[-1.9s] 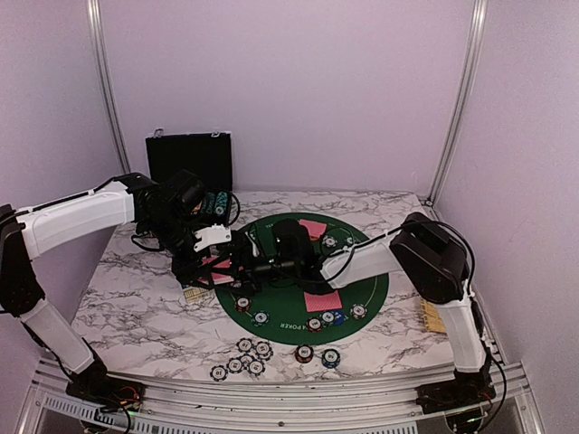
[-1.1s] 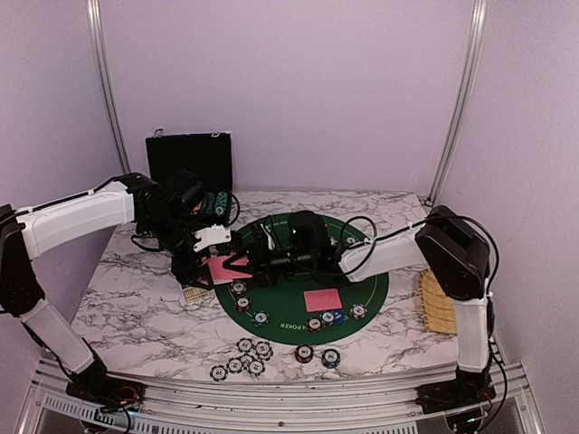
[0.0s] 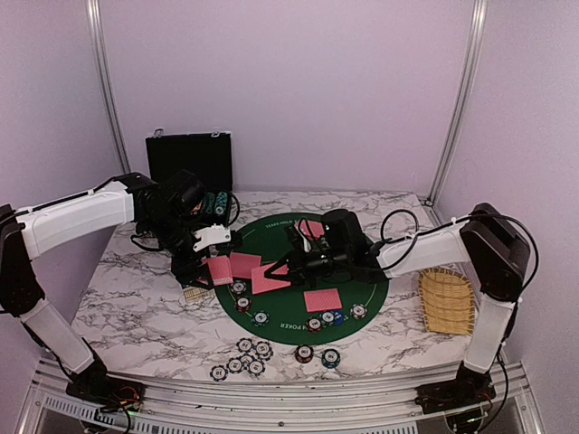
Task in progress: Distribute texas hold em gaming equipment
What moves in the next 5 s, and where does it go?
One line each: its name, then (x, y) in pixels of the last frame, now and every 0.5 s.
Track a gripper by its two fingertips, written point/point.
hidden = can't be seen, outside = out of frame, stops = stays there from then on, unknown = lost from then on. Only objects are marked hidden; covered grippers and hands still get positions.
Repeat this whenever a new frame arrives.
red-backed playing card: (271, 278) (321, 291) (329, 294) (327, 298) stops
robot's right gripper: (266, 274)/(266, 274) (316, 289)/(316, 289) (325, 290)/(327, 292) (327, 288)/(341, 292) (314, 264)/(337, 272) (244, 269)/(262, 284) (217, 271)/(232, 289) (198, 267)/(211, 286) (198, 271)/(210, 289) (215, 267)/(224, 281) (224, 267)/(233, 279)

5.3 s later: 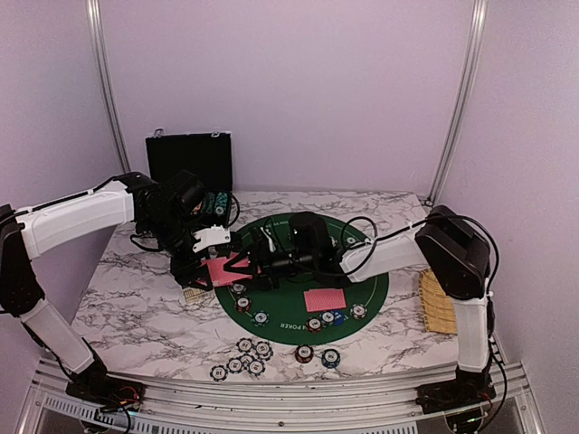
four of spades card: (230, 269) (245, 287) (261, 340) (261, 345) stops
robot's right gripper: (226, 267)/(234, 279) (227, 263)/(235, 276) (235, 264)/(240, 270) (224, 264)/(235, 278) (213, 273)/(225, 289) (249, 277)/(264, 295) (259, 329)/(278, 340) (267, 349)/(287, 356) (264, 349)/(279, 356) (271, 352)/(278, 357) (276, 356)/(276, 356)

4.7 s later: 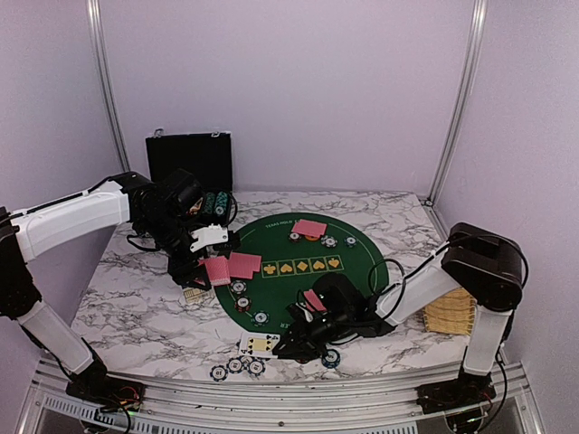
robot's right gripper: (273, 353)/(278, 357) (275, 355)/(275, 355) (277, 345)/(277, 345) (271, 334)/(285, 341) (269, 342)/(282, 349) (266, 343)/(274, 348) (274, 349)/(275, 350) (273, 347)/(273, 347) (278, 337)/(278, 337) (290, 316)/(290, 316) (278, 332)/(287, 339)

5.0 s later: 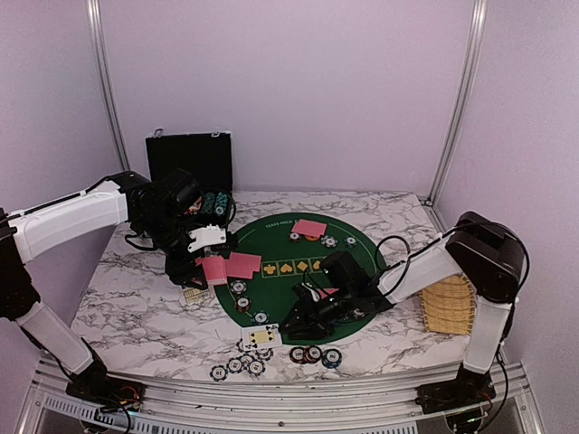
four of spades card: (261, 336) (261, 336) (251, 336) (249, 336) (249, 336) (248, 336) stops
robot's right gripper: (279, 330)/(288, 337) (273, 336)/(282, 342) (271, 341)/(272, 342) (274, 336)/(276, 338) (263, 333)/(282, 335) (256, 332)/(271, 337) (258, 333)/(267, 338) (265, 338)/(265, 338) (269, 336)/(269, 337) (262, 332)/(268, 337) (260, 333)/(264, 337)

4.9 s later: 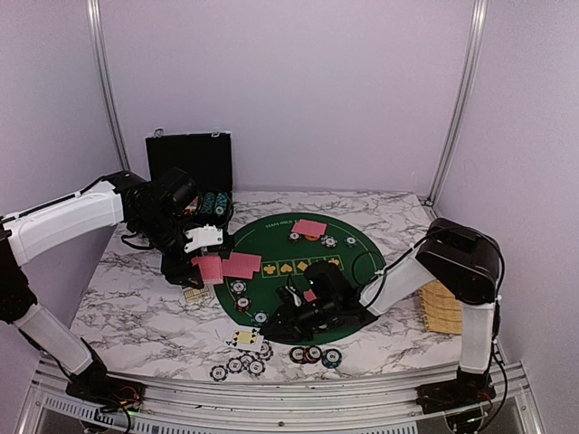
four of spades card: (244, 337) (243, 337) (241, 336) (246, 336) (246, 335) (246, 335) (243, 335) (242, 336) (250, 330) (263, 318) (271, 307)
robot's right gripper: (261, 333)/(265, 337) (260, 334)/(263, 337) (261, 335)/(261, 335) (272, 322)/(272, 322) (267, 310)/(276, 317) (258, 322)/(269, 328) (257, 328)/(263, 333) (263, 333)/(263, 333) (270, 326)/(270, 326) (286, 303)/(286, 303) (295, 265)/(295, 265)

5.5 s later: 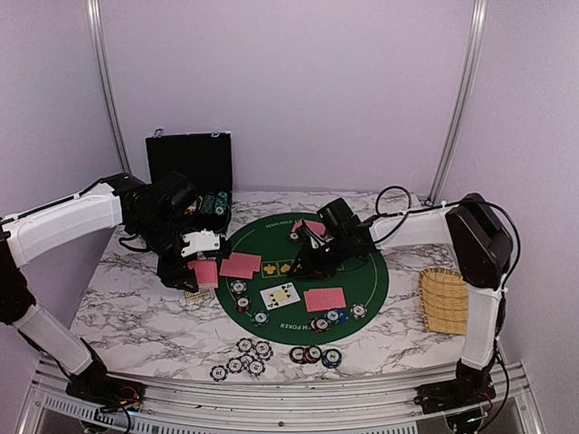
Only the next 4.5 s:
deck of red-backed cards: (203, 274) (203, 274) (203, 274) (203, 274) (203, 274) (203, 274) (203, 273) (208, 266) (210, 267) (213, 268)
red-backed playing card: (327, 298) (327, 298) (327, 298) (327, 298) (329, 300) (339, 301) (344, 300) stops
blue blind button: (339, 317) (339, 317) (339, 317) (339, 317) (339, 317) (343, 323) (346, 328) stops
robot's left gripper: (196, 267)/(196, 290) (196, 267)/(196, 290) (195, 267)/(196, 290) (195, 267)/(196, 290) (195, 267)/(195, 290) (195, 267)/(195, 290) (195, 267)/(195, 290) (199, 261)/(201, 284) (202, 262)/(205, 284) (205, 264)/(207, 286)
robot's right gripper: (288, 276)/(294, 277) (281, 317)/(284, 317) (283, 308)/(283, 308) (289, 281)/(290, 281) (298, 288)/(308, 286) (312, 299)/(320, 298) (298, 286)/(320, 286) (238, 272)/(256, 286) (213, 264)/(226, 281) (201, 268)/(214, 287)

